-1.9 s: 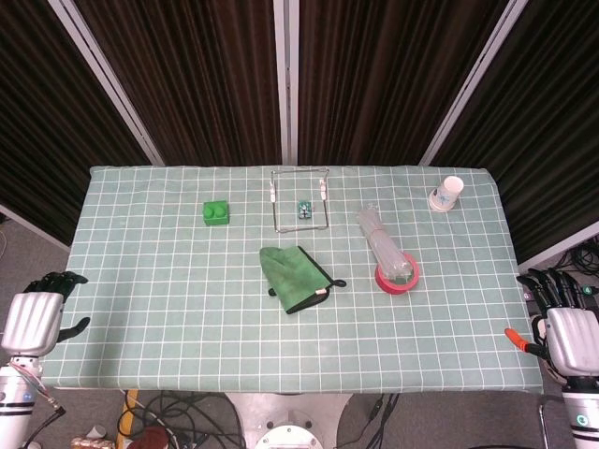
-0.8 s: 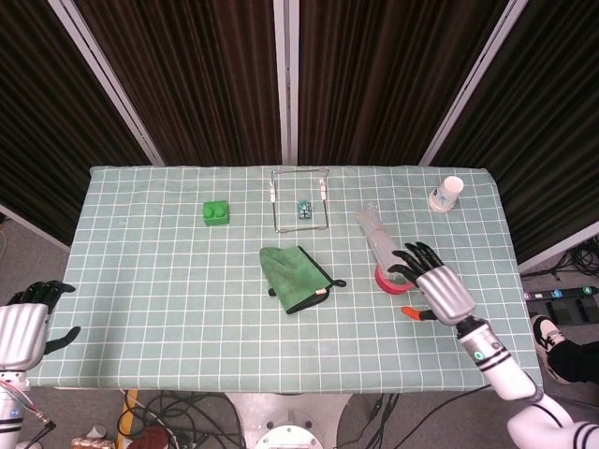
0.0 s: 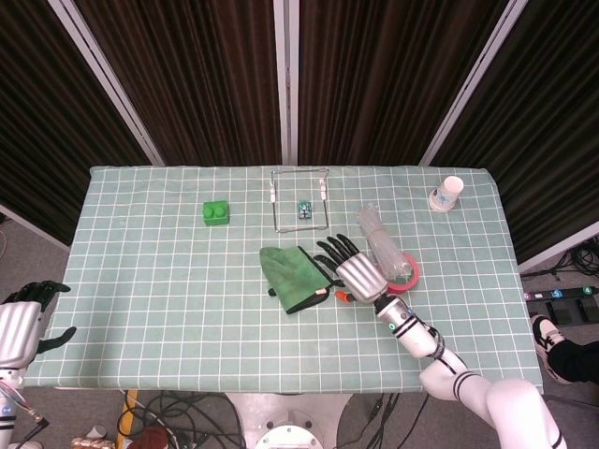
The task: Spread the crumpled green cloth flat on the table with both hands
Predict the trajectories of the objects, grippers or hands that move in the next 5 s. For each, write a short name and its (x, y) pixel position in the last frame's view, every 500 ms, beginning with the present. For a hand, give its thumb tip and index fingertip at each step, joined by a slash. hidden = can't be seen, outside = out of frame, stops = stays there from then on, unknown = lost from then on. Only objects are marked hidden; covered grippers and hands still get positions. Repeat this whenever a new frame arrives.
green cloth with black trim: (296, 278) (295, 278) (294, 278) (290, 279) (285, 280) (283, 283) (292, 284) (301, 283) (297, 274) (274, 254) (262, 256)
left robot hand: (75, 328)/(70, 289) (75, 331)/(70, 292) (76, 332)/(72, 293) (77, 333)/(72, 294) (77, 334)/(73, 294) (76, 334)/(72, 295) (77, 333)/(73, 294) (78, 331)/(74, 292) (99, 318)/(96, 281) (159, 288)/(157, 253) (201, 273)/(193, 248)
right robot hand: (336, 294)/(314, 257) (322, 291)/(299, 257) (321, 290)/(296, 253) (314, 285)/(290, 251) (304, 292)/(287, 269) (294, 293)/(284, 279) (297, 275)/(291, 265) (307, 255)/(301, 247) (302, 239)/(296, 232) (273, 225)/(265, 216) (248, 230)/(239, 218)

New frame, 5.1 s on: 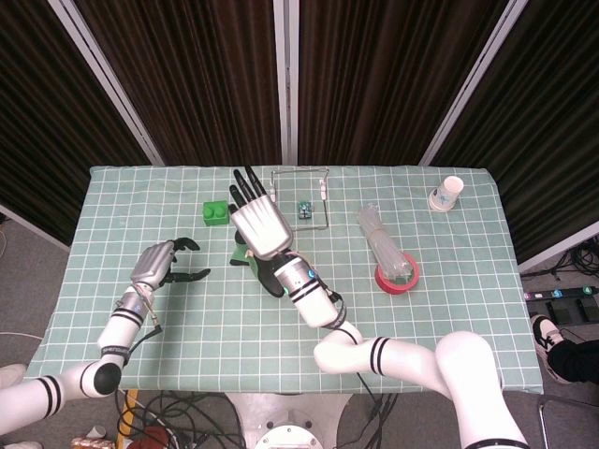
green cloth with black trim: (260, 258) (256, 257) (255, 253) (253, 250) (250, 246) (251, 241) stops
left robot hand: (209, 270)/(198, 249) (226, 263)/(214, 251) (236, 268)/(222, 251) (243, 271)/(228, 253) (248, 274)/(235, 255) (255, 277)/(242, 261) (260, 280)/(247, 264) (257, 282)/(247, 267) (250, 281)/(245, 271) (252, 280)/(248, 274) (240, 275)/(236, 268)
right robot hand: (243, 232)/(234, 219) (236, 234)/(227, 217) (231, 233)/(220, 216) (228, 231)/(215, 214) (236, 222)/(225, 210) (248, 219)/(240, 212) (248, 222)/(240, 216) (248, 224)/(240, 218) (253, 227)/(244, 221) (254, 228)/(245, 223) (264, 225)/(257, 218)

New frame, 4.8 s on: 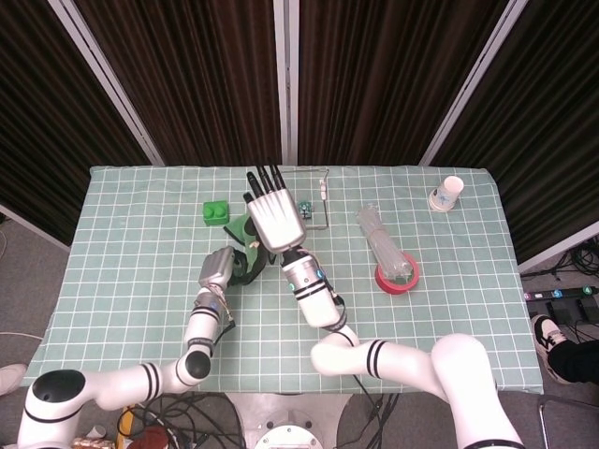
green cloth with black trim: (253, 244) (256, 239) (254, 228) (249, 222) (243, 224) (248, 235) (256, 259) (259, 274) (265, 293) (267, 302) (268, 307)
left robot hand: (248, 279)/(244, 272) (227, 269)/(224, 263) (200, 242)/(197, 235) (181, 223)/(178, 216) (179, 222)/(177, 216) (190, 235)/(188, 228) (208, 275)/(207, 268) (211, 296)/(211, 289) (214, 324)/(216, 316) (214, 342)/(222, 324) (219, 352)/(228, 322)
right robot hand: (256, 229)/(248, 224) (276, 220)/(271, 210) (291, 210)/(287, 201) (297, 206)/(294, 198) (294, 210)/(290, 203) (296, 224)/(292, 217) (301, 262)/(295, 254) (307, 289)/(300, 282) (314, 314)/(307, 307) (319, 326)/(311, 319) (321, 333)/(313, 326)

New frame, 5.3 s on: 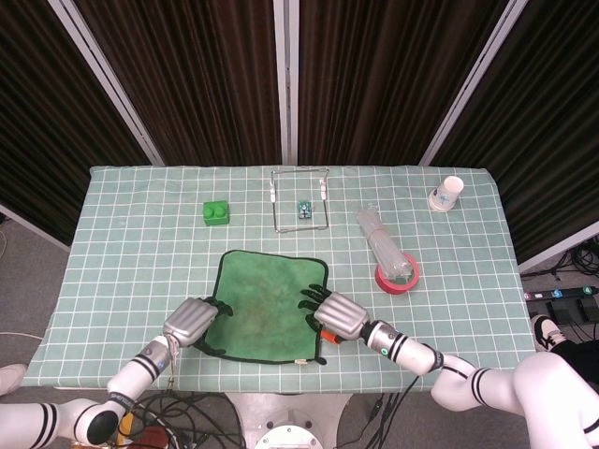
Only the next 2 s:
left robot hand: (225, 352)/(232, 314) (224, 343)/(229, 306) (218, 339)/(223, 302) (195, 322)/(205, 284) (144, 295)/(143, 255)
right robot hand: (321, 333)/(313, 326) (318, 345)/(292, 299) (313, 346)/(284, 302) (337, 324)/(310, 279) (418, 292)/(405, 241)

